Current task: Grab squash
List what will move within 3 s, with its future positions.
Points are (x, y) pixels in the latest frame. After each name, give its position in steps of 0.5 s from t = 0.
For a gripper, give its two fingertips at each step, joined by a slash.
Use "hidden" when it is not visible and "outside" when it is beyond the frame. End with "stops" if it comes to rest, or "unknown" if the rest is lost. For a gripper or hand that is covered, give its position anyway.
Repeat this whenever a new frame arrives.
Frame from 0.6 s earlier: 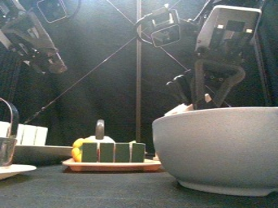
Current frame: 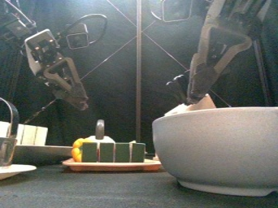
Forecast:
robot's left gripper: (84, 100)/(82, 88) (86, 113)/(86, 106) (86, 130)/(89, 126) (87, 137)/(87, 133) (85, 144)/(85, 140) (85, 145)/(86, 142) (92, 128)/(93, 122)
robot's right gripper: (207, 77)/(198, 93) (229, 14)/(204, 48) (239, 19)/(210, 49) (247, 18)/(217, 48) (247, 21)/(217, 50) (246, 23)/(217, 52) (246, 25)/(217, 53)

